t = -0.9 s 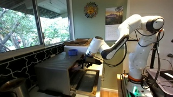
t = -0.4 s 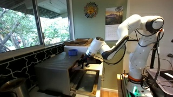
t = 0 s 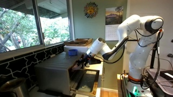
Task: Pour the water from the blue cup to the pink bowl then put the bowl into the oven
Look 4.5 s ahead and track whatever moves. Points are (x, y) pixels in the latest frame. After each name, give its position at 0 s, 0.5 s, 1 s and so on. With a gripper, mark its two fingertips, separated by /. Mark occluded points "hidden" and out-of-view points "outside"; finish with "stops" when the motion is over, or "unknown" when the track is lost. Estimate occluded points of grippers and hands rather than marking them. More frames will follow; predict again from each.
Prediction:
gripper: (84, 65)/(78, 65) (84, 64)/(78, 65) (82, 61)/(77, 63) (82, 61)/(78, 63) (83, 61)/(80, 63) (84, 61)/(82, 63) (85, 63)/(84, 66) (88, 67)/(88, 70) (91, 68)/(90, 71) (96, 62)/(96, 64)

